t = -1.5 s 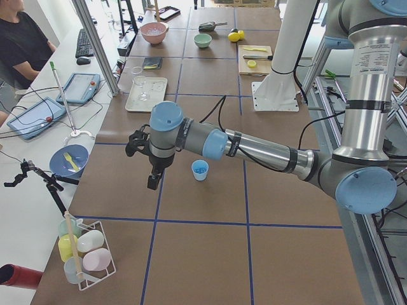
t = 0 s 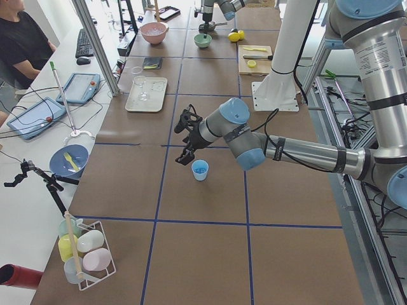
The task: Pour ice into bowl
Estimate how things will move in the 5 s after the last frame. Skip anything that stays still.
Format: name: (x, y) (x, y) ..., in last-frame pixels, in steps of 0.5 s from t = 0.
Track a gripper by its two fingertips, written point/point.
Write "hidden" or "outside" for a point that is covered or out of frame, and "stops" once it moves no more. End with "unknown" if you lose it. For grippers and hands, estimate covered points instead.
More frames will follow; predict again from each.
green bowl: (203, 41) (201, 38) (198, 35) (196, 33) (193, 45) (190, 56) (193, 61) (197, 67) (199, 73) (202, 80) (205, 88)
robot's left gripper: (177, 161)/(184, 143) (178, 159)/(184, 141) (185, 160)/(190, 143) (193, 161)/(196, 144) (201, 166)/(202, 150) (209, 175)/(209, 159) (206, 177)/(207, 162) (202, 178)/(203, 163) (201, 176)/(202, 161) (199, 178)/(199, 163) (195, 180)/(195, 166)
robot's right gripper: (206, 39)/(207, 35) (206, 40)/(206, 38) (206, 39)/(206, 39) (198, 32)/(198, 31) (192, 43)/(193, 43) (195, 54)/(195, 54) (197, 60)/(197, 60) (200, 65)/(201, 65) (203, 70)/(203, 69) (205, 77)/(205, 77) (208, 84)/(208, 83)

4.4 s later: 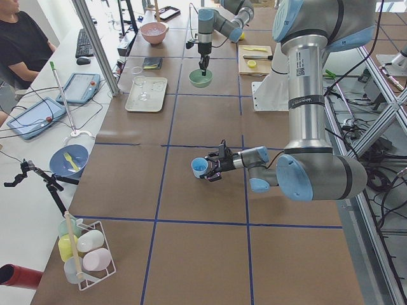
light blue cup: (200, 168) (199, 169) (194, 161) (191, 153) (191, 146) (191, 137) (190, 126) (190, 115) (193, 109) stops
green bowl: (201, 78) (204, 86) (205, 96) (206, 105) (205, 110) (205, 114) stops
robot's left gripper: (200, 177)/(200, 162) (196, 181)/(196, 166) (191, 175)/(192, 164) (187, 161)/(188, 150) (187, 155)/(189, 144) (186, 146)/(189, 137) (182, 128)/(185, 121) (184, 120)/(187, 116) (189, 111)/(192, 113) (188, 106)/(191, 113) (188, 102)/(191, 112)
robot's right gripper: (204, 75)/(204, 75) (207, 83)/(207, 82) (209, 89)/(209, 89) (208, 103)/(208, 103) (205, 110)/(207, 106) (199, 95)/(203, 91) (197, 73)/(201, 69) stops

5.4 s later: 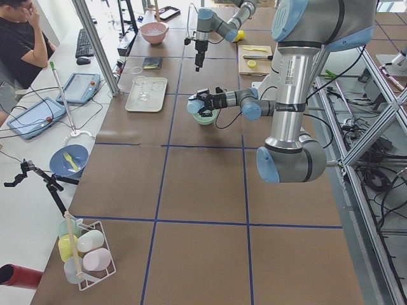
light blue cup: (195, 105) (195, 107) (196, 106) (197, 106) (198, 109) (200, 112) (201, 121) (201, 137) (201, 153) (200, 161) (197, 163)
robot's left gripper: (189, 101)/(191, 112) (189, 102)/(191, 114) (189, 102)/(191, 114) (190, 101)/(193, 113) (194, 99)/(200, 108) (194, 108)/(201, 114) (193, 124)/(200, 126) (191, 151)/(198, 149) (195, 167)/(202, 160) (193, 170)/(197, 159) (188, 171)/(191, 160)
robot's right gripper: (197, 71)/(201, 68) (198, 72)/(201, 68) (198, 72)/(201, 68) (198, 72)/(201, 68) (198, 72)/(201, 68) (200, 74)/(203, 71) (202, 77)/(205, 74) stops

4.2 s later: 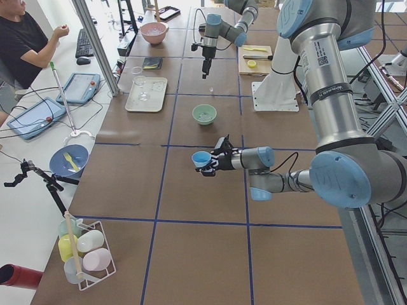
light blue cup: (202, 160) (199, 162) (195, 164) (192, 165) (190, 166) (189, 164) (188, 165) (188, 166) (188, 168) (189, 170) (190, 172)
green bowl: (205, 114) (205, 114) (205, 114) (205, 114) (205, 114) (205, 114) (204, 113) (202, 111) (199, 107) (197, 102) (196, 97)
robot's left gripper: (196, 169)/(201, 160) (191, 170)/(194, 159) (188, 174)/(191, 163) (188, 174)/(190, 163) (184, 175)/(186, 164) (184, 173)/(185, 162) (183, 172)/(185, 161) (182, 176)/(184, 165) (183, 178)/(185, 167) (184, 179)/(186, 168) (186, 181)/(187, 166)
robot's right gripper: (204, 78)/(207, 75) (204, 78)/(207, 75) (205, 79)/(208, 76) (206, 88)/(208, 84) (201, 100)/(204, 94) (203, 109)/(205, 103) (204, 109)/(205, 108) (202, 107)/(202, 107) (199, 104)/(199, 104) (197, 100)/(198, 99) (197, 93)/(197, 92)

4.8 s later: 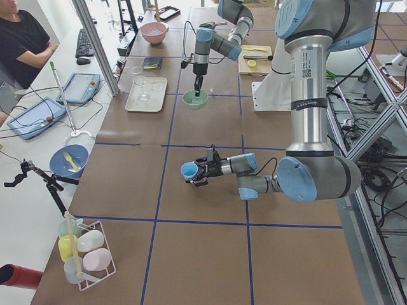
green bowl: (195, 99) (197, 94) (199, 88) (201, 82) (204, 69) (206, 59) (206, 50) (205, 41) stops
robot's left gripper: (185, 181)/(187, 167) (186, 180)/(187, 166) (186, 178)/(188, 164) (187, 172)/(189, 157) (181, 163)/(185, 149) (165, 161)/(173, 149) (155, 165)/(164, 155) (153, 169)/(164, 159) (149, 170)/(161, 160) (148, 172)/(161, 162) (151, 179)/(163, 168)
robot's right gripper: (197, 96)/(197, 95) (197, 91)/(197, 90) (197, 89)/(197, 89) (203, 78)/(203, 78) (207, 66)/(207, 66) (207, 56)/(207, 56) (206, 44)/(206, 44) (205, 39)/(205, 38) (206, 35)/(206, 35) (207, 36)/(207, 35) (207, 33)/(206, 30)

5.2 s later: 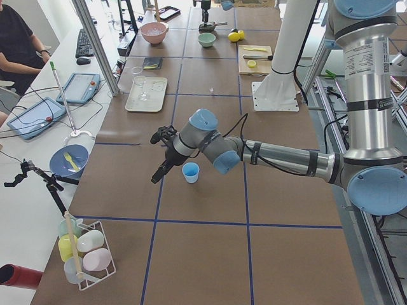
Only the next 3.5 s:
robot's left gripper: (153, 182)/(165, 169) (149, 181)/(161, 167) (155, 197)/(164, 178) (170, 215)/(176, 193) (174, 218)/(179, 196) stops
robot's right gripper: (206, 27)/(205, 22) (205, 12)/(203, 6) (206, 3)/outside stops

